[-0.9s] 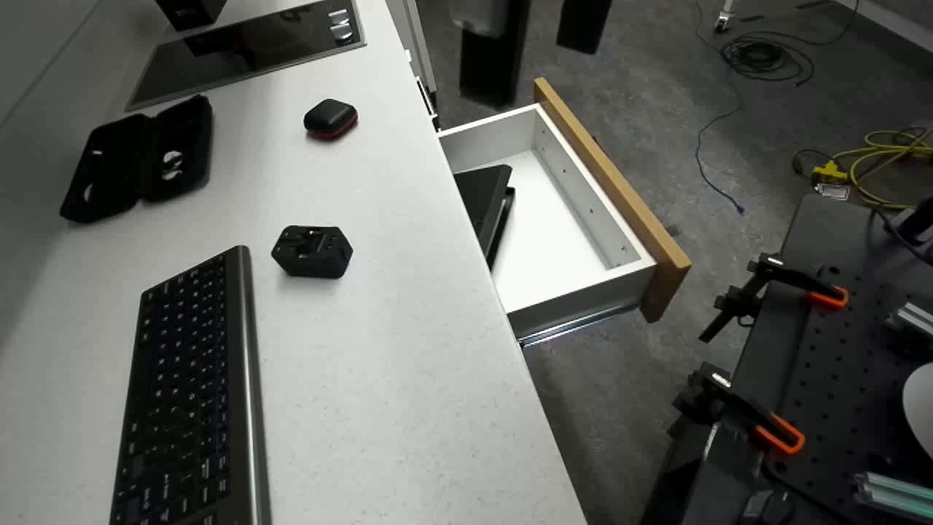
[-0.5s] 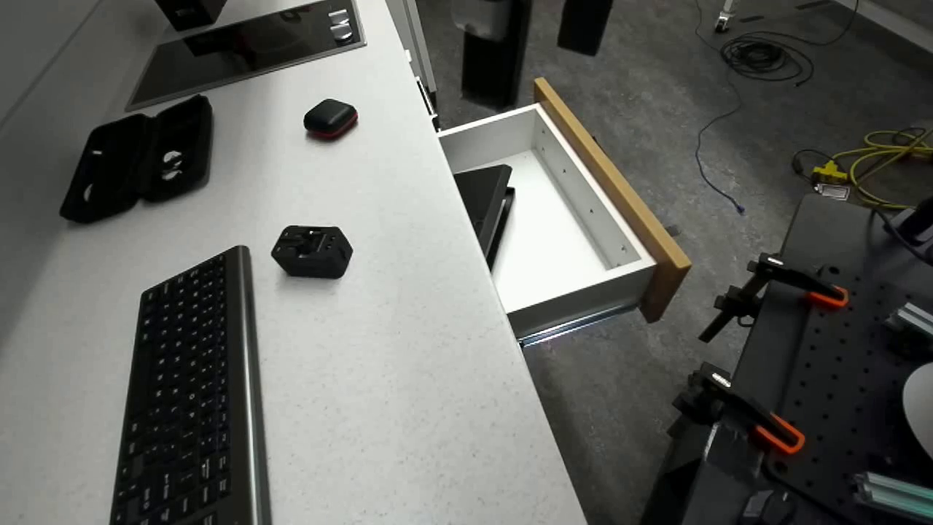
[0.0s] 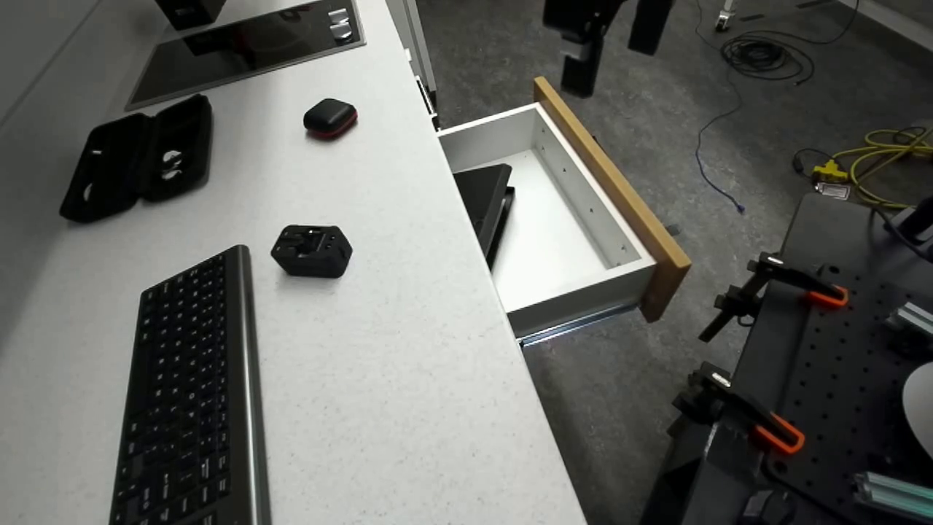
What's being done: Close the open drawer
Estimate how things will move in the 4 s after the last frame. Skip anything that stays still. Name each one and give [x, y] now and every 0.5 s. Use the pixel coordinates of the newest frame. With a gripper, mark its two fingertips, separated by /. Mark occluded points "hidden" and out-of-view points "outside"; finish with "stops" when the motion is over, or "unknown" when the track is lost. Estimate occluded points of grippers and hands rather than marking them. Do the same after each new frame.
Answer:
white drawer with wooden front: [554, 214] [554, 214] [554, 214] [554, 214] [554, 214] [554, 214] [554, 214] [543, 218] [461, 244]
robot gripper: [577, 92]/[641, 51] [617, 88]/[680, 62] [615, 89]/[677, 62] [614, 98]/[675, 72] [615, 113]/[674, 91] [617, 127]/[674, 110] [615, 136]/[671, 117] [588, 174]/[641, 158] [522, 203]/[573, 188]

